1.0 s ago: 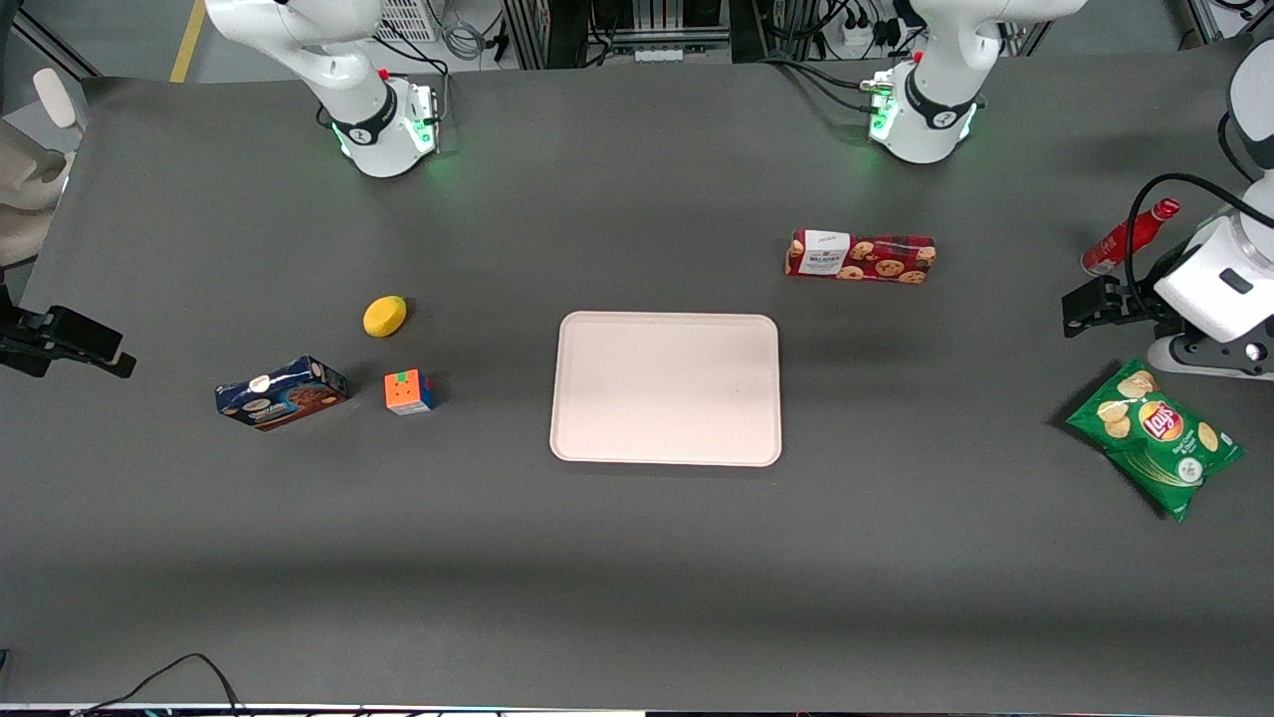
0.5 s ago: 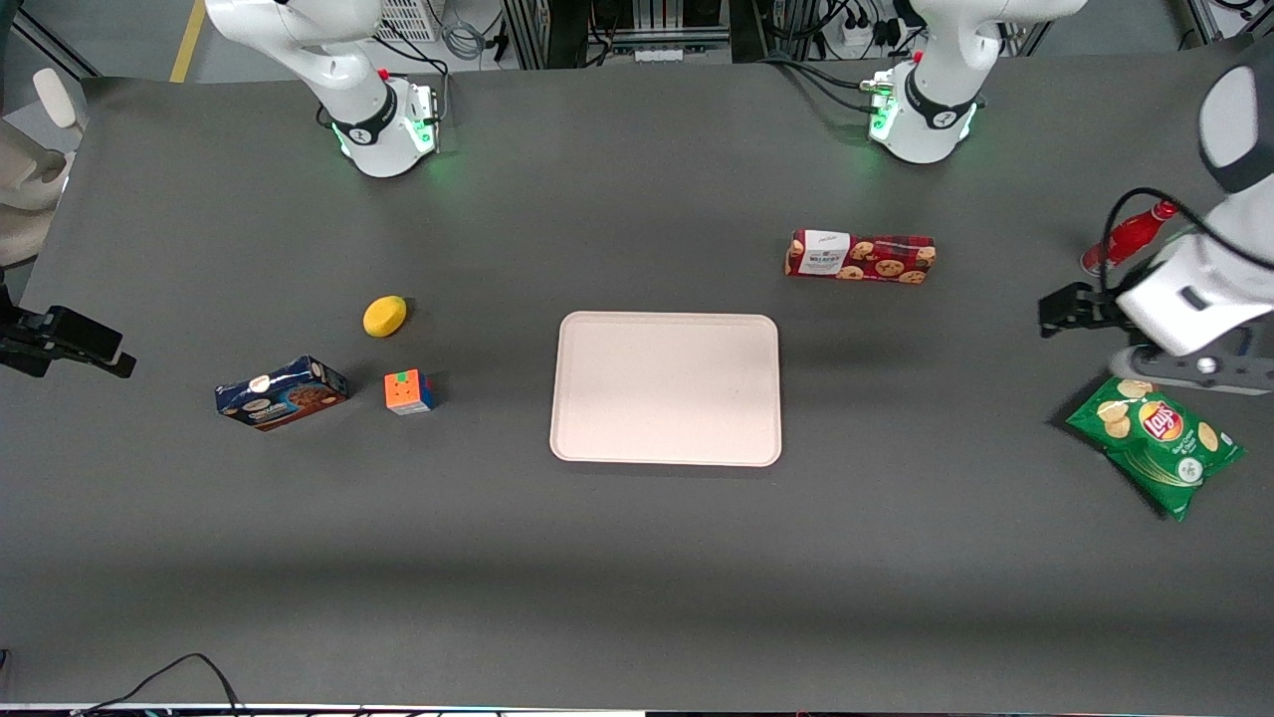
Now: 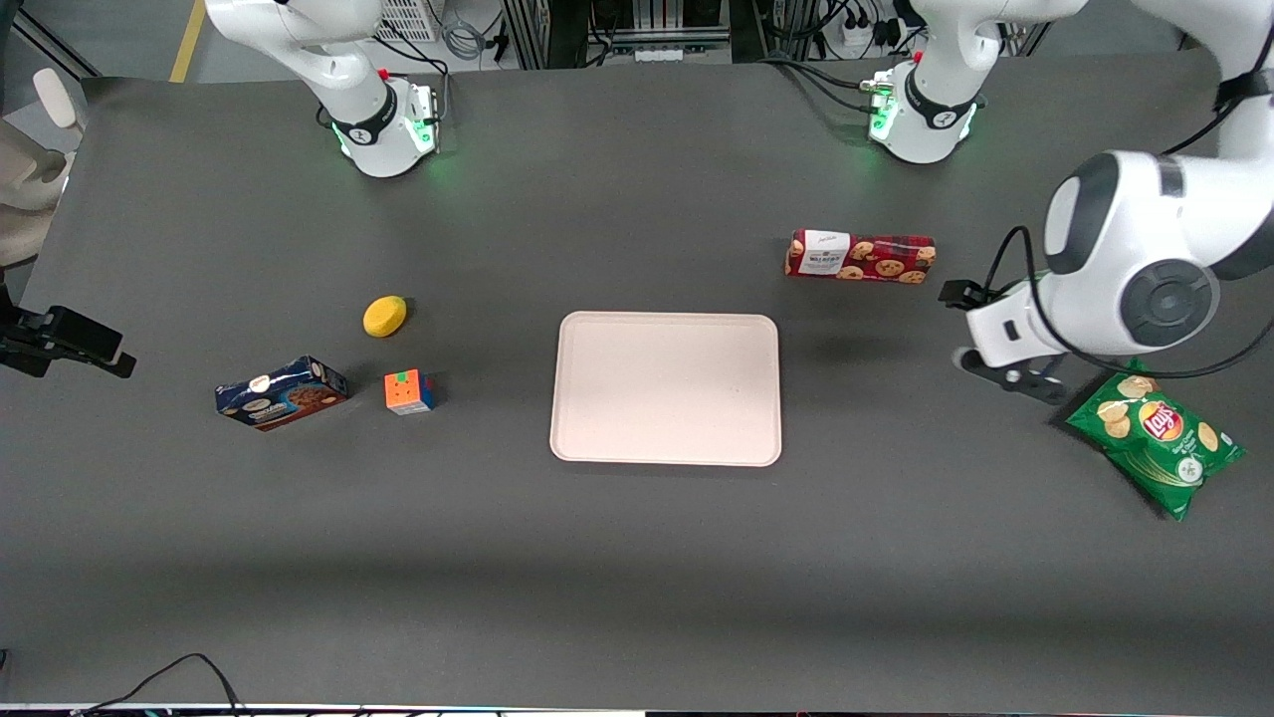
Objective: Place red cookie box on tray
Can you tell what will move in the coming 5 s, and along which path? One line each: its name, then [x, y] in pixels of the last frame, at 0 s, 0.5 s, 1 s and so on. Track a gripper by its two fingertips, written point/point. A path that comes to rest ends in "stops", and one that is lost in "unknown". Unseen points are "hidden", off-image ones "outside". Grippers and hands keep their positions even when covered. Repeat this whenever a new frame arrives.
red cookie box: [860, 257] [860, 257] [860, 257] [860, 257] [860, 257] [860, 258] [859, 268] [858, 290] [857, 313] [821, 350] [762, 362]
gripper: [953, 292]/[1014, 313] [903, 262]/[943, 305] [841, 211]/[866, 257] [864, 206]/[877, 252] [864, 218]/[876, 263] [866, 224]/[876, 260] [869, 239]/[872, 250] [884, 252]/[887, 261] [884, 272]/[892, 279] [819, 322]/[829, 326] [753, 334]/[763, 334]

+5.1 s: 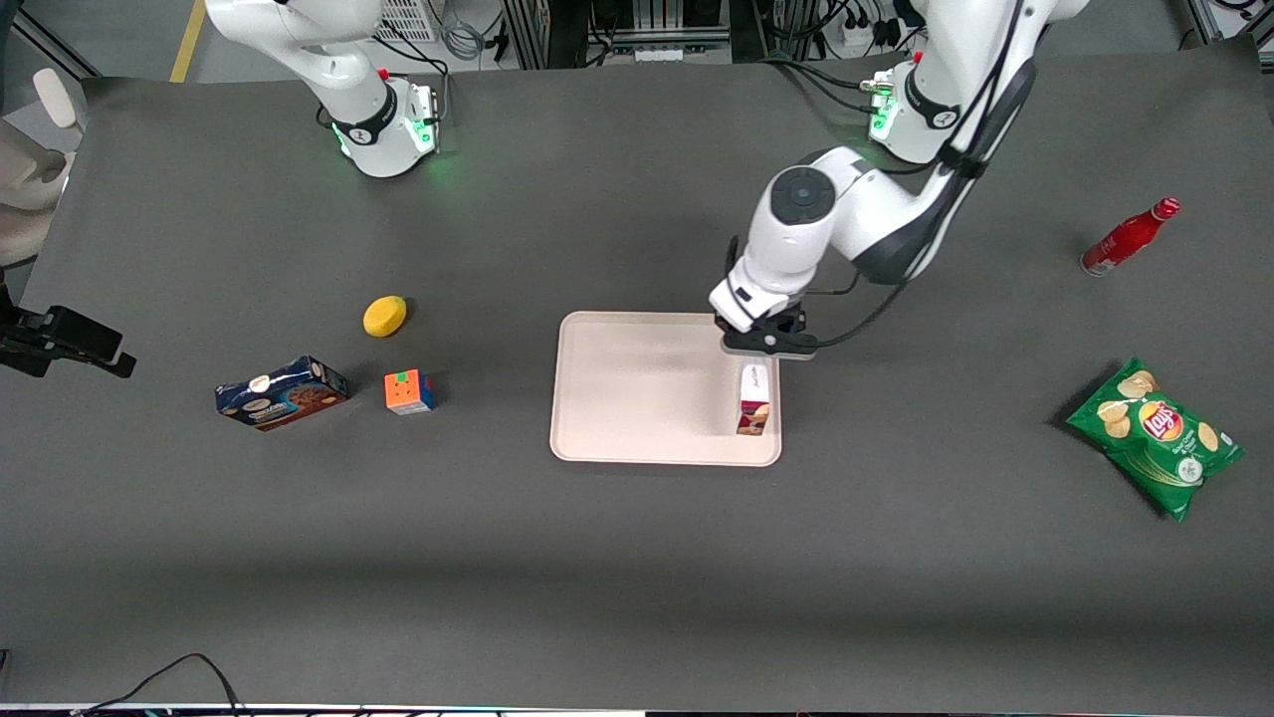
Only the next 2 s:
gripper: [749, 334]/[758, 335] [743, 351]/[752, 351] [743, 352]/[753, 352] [740, 379]/[788, 380] [831, 412]/[893, 418]

